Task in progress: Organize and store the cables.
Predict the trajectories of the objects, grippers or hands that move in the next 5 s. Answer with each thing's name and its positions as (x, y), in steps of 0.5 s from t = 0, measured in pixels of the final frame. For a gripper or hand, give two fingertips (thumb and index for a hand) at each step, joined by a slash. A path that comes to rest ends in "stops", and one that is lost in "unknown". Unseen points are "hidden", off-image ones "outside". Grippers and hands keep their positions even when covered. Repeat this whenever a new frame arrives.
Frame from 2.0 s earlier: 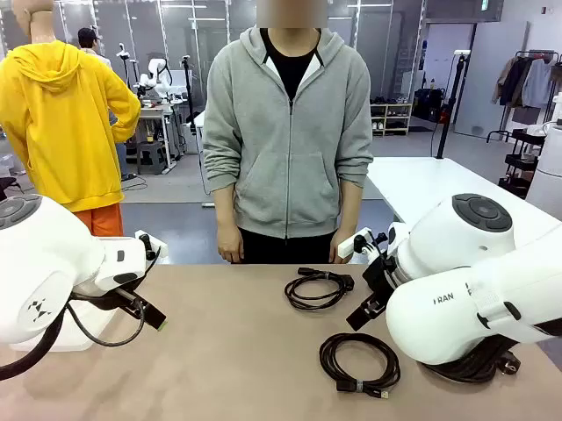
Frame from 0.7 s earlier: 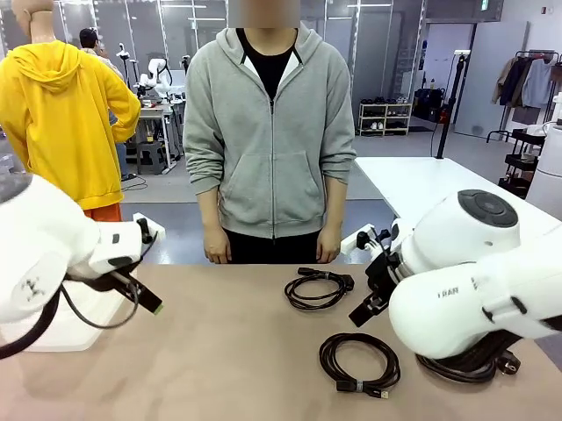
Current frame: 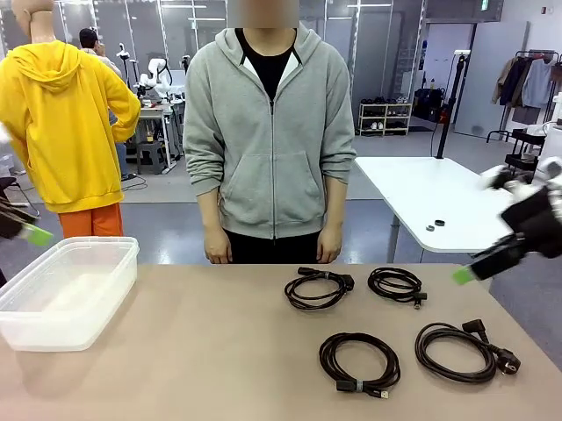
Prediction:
black power cable with round plug: (465, 352) (465, 352) (465, 352) (465, 352) (465, 352) (465, 352) (465, 352) (469, 349) (445, 285) (414, 206) (359, 214)
dark velcro cable tie: (439, 223) (439, 223) (439, 223) (439, 223) (439, 223) (439, 223) (439, 223) (439, 223) (439, 223) (439, 223) (446, 193)
hand on the left: (231, 259)/(226, 264) (230, 260)/(224, 265) (226, 260)/(221, 265) (252, 254)/(247, 260) (298, 244)/(293, 251) (345, 234)/(340, 243) (429, 311)/(451, 322) (462, 331)/(484, 341) (441, 268)/(453, 278) (410, 189)/(413, 199) (362, 192)/(362, 204)
hand on the right: (318, 258)/(322, 263) (317, 258)/(321, 263) (313, 256)/(318, 261) (327, 251)/(330, 256) (351, 244)/(352, 250) (376, 238)/(375, 244) (373, 229)/(370, 236) (368, 226)/(365, 233) (396, 221)/(398, 227) (433, 216)/(441, 220) (442, 195)/(453, 193)
robot's left gripper: (43, 241)/(31, 224) outside outside stops
robot's right gripper: (484, 261)/(464, 277) outside/(558, 267) outside/(554, 265) outside/(555, 265) outside/(555, 265) outside/(555, 265) outside/(555, 265) outside/(555, 265) outside/(555, 265) outside/(555, 265) (513, 247)/(492, 261)

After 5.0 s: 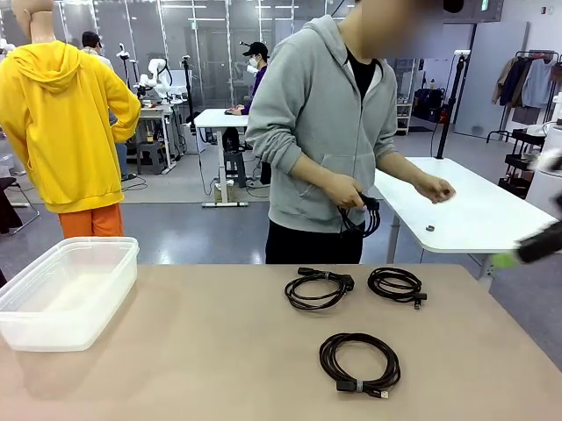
black power cable with grey tie: (318, 289) (318, 289) (318, 289) (318, 289) (318, 289) (318, 289) (318, 289) (318, 289) (317, 291) (314, 282) (309, 266)
black power cable with round plug: (359, 214) (345, 188) (330, 184) (331, 182) (332, 179) (337, 178) (345, 178) (348, 177) (352, 177) (354, 176) (357, 175)
dark velcro cable tie: (446, 193) (350, 158) (327, 157) (321, 154) (316, 152) (320, 149) (334, 149) (340, 151) hidden hidden hidden
hand on the left: (362, 192)/(362, 204) (344, 165)/(345, 178) (322, 166)/(328, 178) (318, 159)/(324, 170) (313, 153)/(319, 161) (318, 148)/(324, 156) (333, 147)/(337, 155) (340, 148)/(341, 156) (341, 148)/(343, 157) (341, 151)/(342, 159) (339, 154)/(341, 161)
hand on the right: (442, 195)/(453, 193) (345, 160)/(350, 170) (320, 160)/(331, 168) (318, 156)/(325, 166) (316, 152)/(319, 163) (321, 148)/(323, 159) (335, 147)/(337, 156) (341, 147)/(343, 155) (343, 147)/(345, 155) (344, 149)/(347, 158) (345, 152)/(349, 161)
robot's right gripper: (513, 247)/(492, 261) (406, 240)/(384, 258) (405, 238)/(383, 257) (375, 239)/(355, 258) (339, 240)/(323, 258) (335, 255)/(320, 272) (338, 265)/(324, 281) (330, 276)/(329, 277) (331, 274)/(327, 278) (330, 270)/(327, 273) (318, 238)/(316, 241)

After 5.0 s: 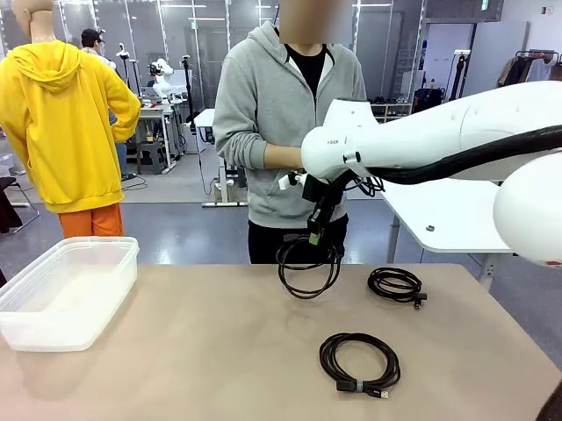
black power cable with grey tie: (309, 266) (278, 291) (255, 337) (249, 359) (246, 365) stops
black power cable with round plug: (357, 175) (351, 179) (348, 181) (346, 183) (345, 184) (344, 184) (343, 182) (345, 180) (350, 178) (350, 178) (344, 181)
hand on the left: (339, 154)/(341, 161) (337, 157)/(339, 164) (338, 158)/(341, 165) (341, 161)/(344, 167) (339, 162)/(342, 169) (338, 162)/(339, 170) (335, 161)/(335, 171) (339, 159)/(336, 171) (344, 155)/(337, 171) (345, 154)/(339, 169) (341, 156)/(341, 165)
robot's left gripper: outside outside outside outside outside outside outside outside outside outside (105, 256)/(103, 224)
robot's right gripper: (318, 238)/(316, 241) (288, 257)/(286, 260) (258, 301)/(256, 305) (256, 327)/(253, 334) (260, 308)/(251, 332) (278, 283)/(268, 307) (356, 255)/(349, 275) (446, 266)/(437, 286) (496, 263)/(486, 281) (489, 263)/(480, 283) (491, 264)/(481, 283)

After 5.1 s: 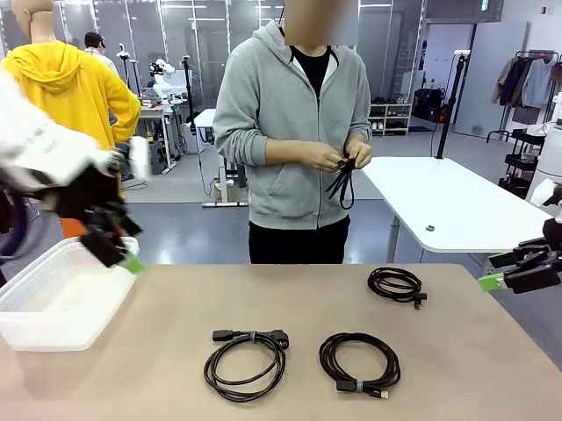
black power cable with grey tie: (246, 365) (246, 365) (246, 365) (246, 365) (246, 365) (246, 365) (246, 365) (249, 360) (253, 338) (246, 315) (239, 308)
dark velcro cable tie: (347, 164) (347, 168) (340, 171) (343, 165) (344, 160) (343, 156) (342, 151) (342, 144) (345, 151) (346, 155) (343, 160)
hand on the left: (341, 156)/(342, 164) (344, 160)/(342, 169) (345, 160)/(342, 169) (343, 156)/(343, 164) (342, 151)/(344, 160) (341, 148)/(344, 158) (340, 145)/(345, 152) (341, 145)/(346, 137) (342, 151)/(347, 147) (342, 153)/(345, 159) (339, 159)/(342, 165)
hand on the right: (350, 156)/(357, 167) (353, 161)/(357, 171) (346, 163)/(346, 174) (347, 159)/(347, 167) (347, 155)/(347, 163) (346, 152)/(346, 161) (344, 148)/(345, 159) (346, 144)/(345, 155) (347, 145)/(347, 155) (344, 149)/(347, 158) (340, 155)/(343, 166)
robot's left gripper: (133, 266)/(134, 231) (192, 283)/(202, 247) (194, 283)/(204, 247) (238, 327)/(245, 292) (246, 335)/(252, 303) (252, 343)/(256, 319) (252, 347)/(254, 334) (253, 342)/(254, 337) (254, 299)/(255, 294) (251, 286)/(252, 281) (243, 279)/(245, 274)

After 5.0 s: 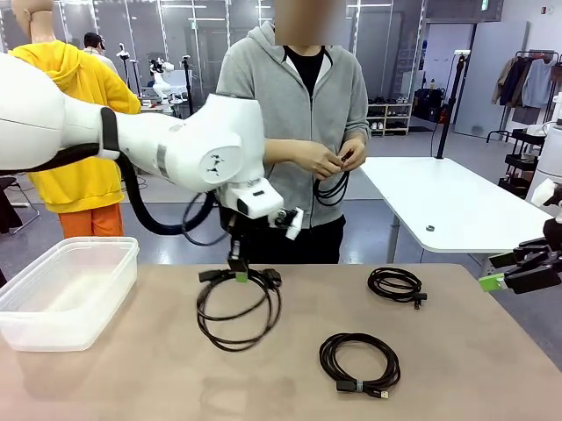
black power cable with grey tie: (239, 308) (134, 253) (66, 252) (52, 265) (71, 288) (72, 302) stops
black power cable with round plug: (333, 179) (333, 180) (339, 184) (349, 189) (357, 193) (369, 204) (443, 280) (462, 342) (463, 346) stops
dark velcro cable tie: (343, 160) (346, 164) (351, 171) (360, 178) (364, 180) (373, 203) (451, 295) (481, 365) stops
hand on the left: (339, 159)/(342, 165) (341, 160)/(345, 168) (347, 166)/(350, 175) (356, 176)/(360, 185) (357, 176)/(359, 184) (368, 189)/(372, 210) (291, 237)/(284, 246) (226, 253)/(221, 260) (253, 261)/(246, 270) (266, 264)/(259, 273) (272, 263)/(266, 271)
hand on the right: (340, 155)/(343, 166) (342, 159)/(347, 168) (350, 166)/(353, 176) (364, 172)/(363, 182) (373, 172)/(371, 192) (373, 198)/(366, 213) (435, 268)/(448, 268) (440, 312)/(434, 314) (404, 260)/(410, 264) (392, 249)/(398, 254) (391, 251)/(398, 258)
robot's left gripper: (243, 279)/(245, 274) (140, 224)/(143, 219) (61, 226)/(63, 222) (59, 239)/(62, 234) (75, 268)/(78, 259) (70, 279)/(78, 253) (70, 275)/(76, 249) (72, 275)/(78, 252) (72, 275)/(78, 252) (78, 251)/(76, 230) (40, 246)/(30, 227)

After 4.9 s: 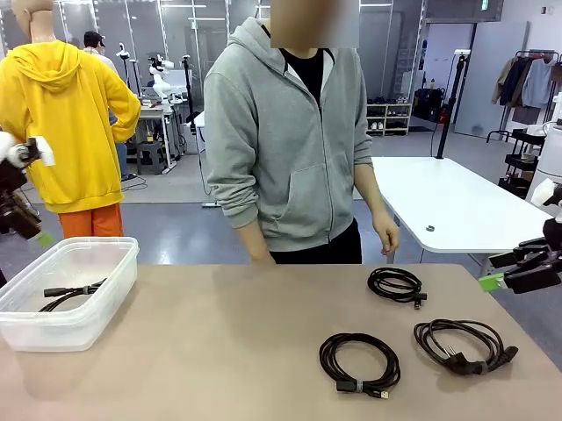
small coiled black cable: (397, 287) (397, 287) (397, 287) (397, 273) (370, 216) (356, 184) (355, 171) (315, 159) (282, 158) (276, 155) (270, 153)
hand on the left: (274, 265)/(267, 274) (265, 256)/(260, 262) (264, 234)/(260, 242) (268, 236)/(264, 244) (306, 224)/(304, 232) (370, 166)/(370, 180) (370, 157)/(367, 166) (321, 146)/(318, 156) (285, 148)/(285, 156) (276, 140)/(279, 148) (268, 133)/(274, 141)
hand on the right: (386, 248)/(390, 254) (410, 264)/(431, 273) (401, 283)/(420, 303) (401, 276)/(420, 290) (380, 209)/(383, 222) (368, 174)/(370, 185) (368, 155)/(370, 168) (323, 142)/(322, 151) (291, 140)/(290, 152) (286, 135)/(282, 147) (281, 131)/(276, 143)
robot's left gripper: (51, 241)/(42, 222) outside outside stops
robot's right gripper: (491, 264)/(482, 283) (491, 264)/(482, 283) (491, 264)/(482, 283) (491, 264)/(482, 283) (491, 264)/(482, 283) (495, 266)/(490, 294) (480, 291)/(499, 329) (477, 294)/(497, 333) (470, 329)/(490, 366) (470, 353)/(490, 390) (478, 372)/(488, 390)

